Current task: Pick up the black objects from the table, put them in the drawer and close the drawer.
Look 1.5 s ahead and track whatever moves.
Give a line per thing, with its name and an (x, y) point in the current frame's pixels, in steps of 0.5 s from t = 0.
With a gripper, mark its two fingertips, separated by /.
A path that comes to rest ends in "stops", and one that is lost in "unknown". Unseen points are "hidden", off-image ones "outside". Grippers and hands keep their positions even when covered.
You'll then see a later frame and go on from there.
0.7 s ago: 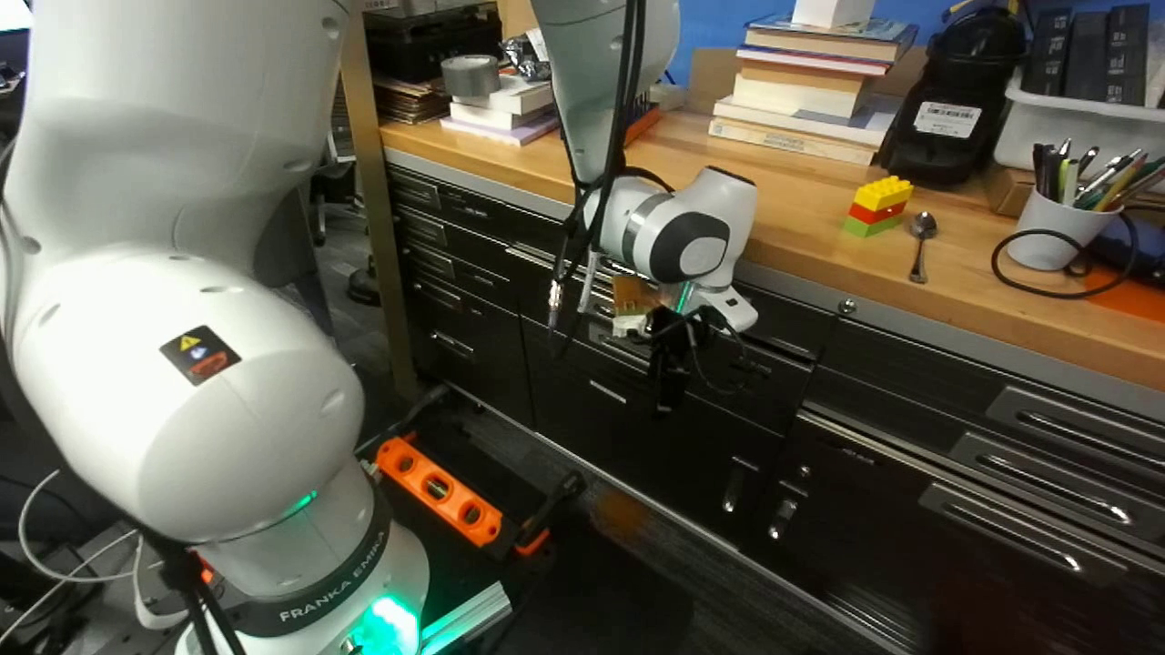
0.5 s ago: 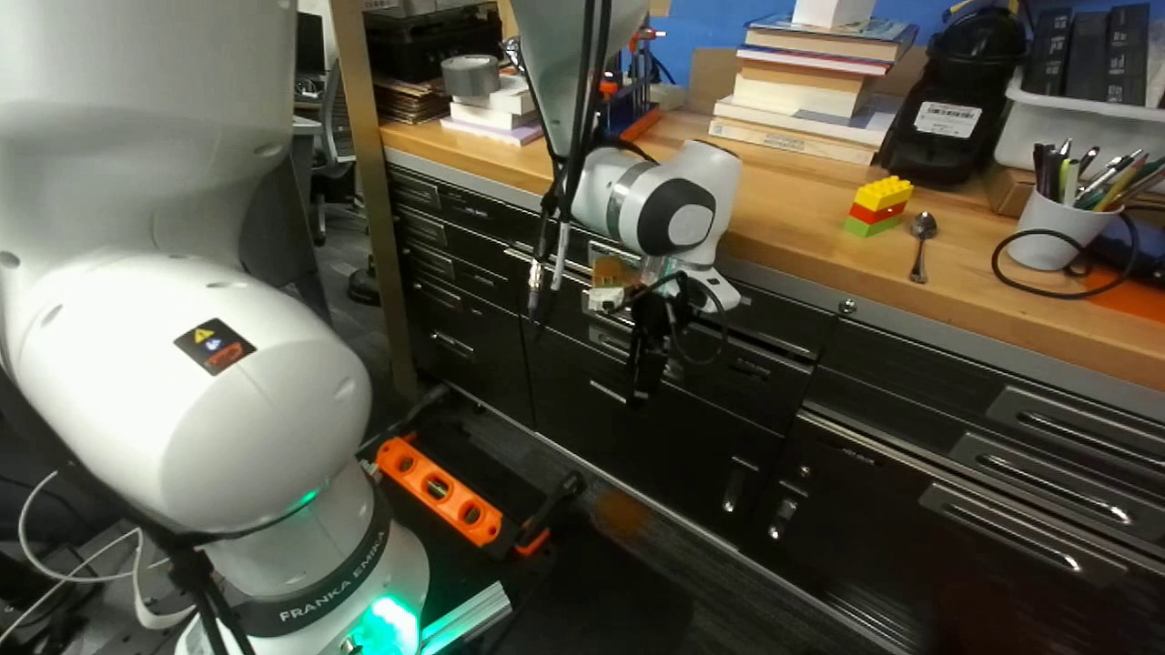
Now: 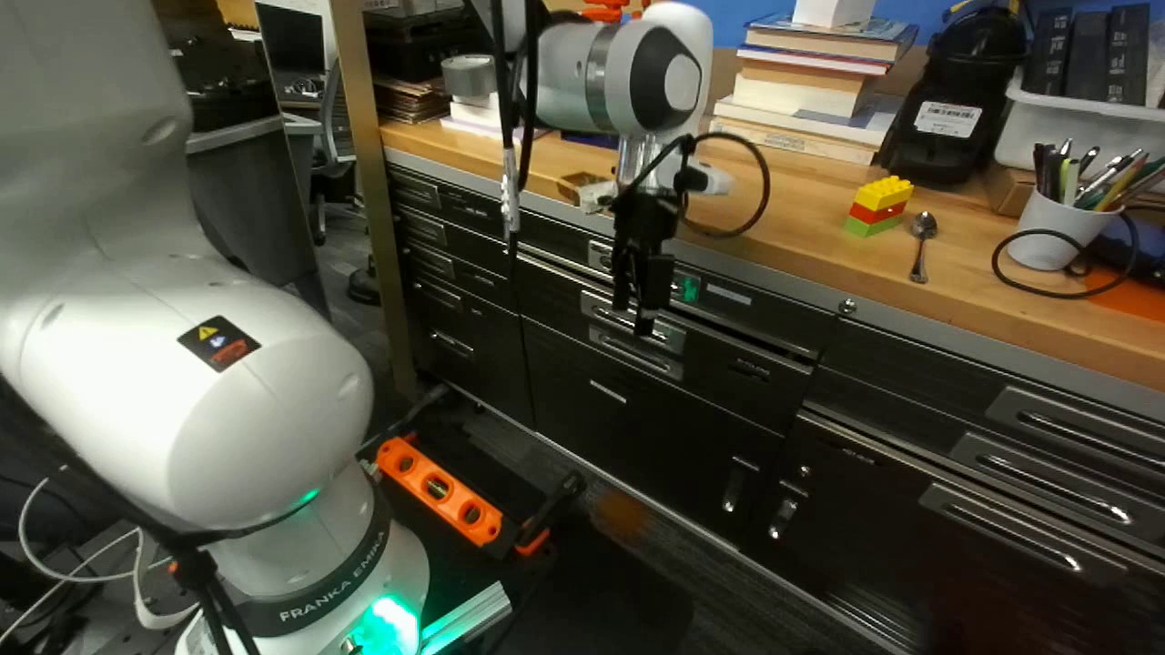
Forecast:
gripper: (644, 335)/(622, 312) (662, 236)/(612, 221) (660, 184)/(589, 179) (636, 149)/(562, 143)

